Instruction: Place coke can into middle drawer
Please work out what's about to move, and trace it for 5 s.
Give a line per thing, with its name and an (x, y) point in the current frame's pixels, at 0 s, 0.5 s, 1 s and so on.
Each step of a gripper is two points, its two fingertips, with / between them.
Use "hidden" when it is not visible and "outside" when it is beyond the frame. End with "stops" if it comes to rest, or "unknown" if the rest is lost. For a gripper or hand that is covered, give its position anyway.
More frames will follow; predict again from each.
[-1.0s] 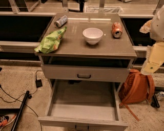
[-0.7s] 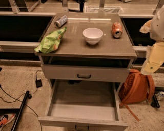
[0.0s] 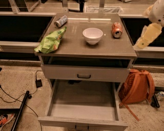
red coke can: (117, 30) (117, 30) (117, 30) (117, 30) (117, 30) (117, 30) (117, 28) (116, 27) (118, 20) (115, 22) (111, 27)
robot gripper: (136, 49)/(135, 46) (132, 29)/(131, 27) (125, 21)/(125, 19) (118, 24)/(118, 22) (114, 27)/(114, 24) (111, 28)/(112, 25) (112, 29)/(114, 25) (113, 29)/(115, 24) (115, 25)/(118, 18) (115, 28)/(118, 19) (112, 33)/(115, 23)

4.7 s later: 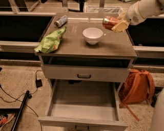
red coke can: (112, 24) (110, 29) (109, 38) (108, 50) (106, 57) (105, 62) (107, 65) (106, 74) (104, 82) (100, 90) (94, 96)
white bowl: (93, 36) (93, 36) (94, 35) (95, 34) (97, 34) (98, 34) stops
robot gripper: (113, 30)/(117, 20) (111, 34)/(114, 24) (110, 44)/(111, 33) (110, 55)/(109, 44) (109, 63)/(107, 51) (109, 67)/(105, 55) (110, 72)/(106, 59) (110, 80)/(106, 68) (107, 88)/(104, 76) (102, 96)/(100, 84) (95, 102)/(95, 91)

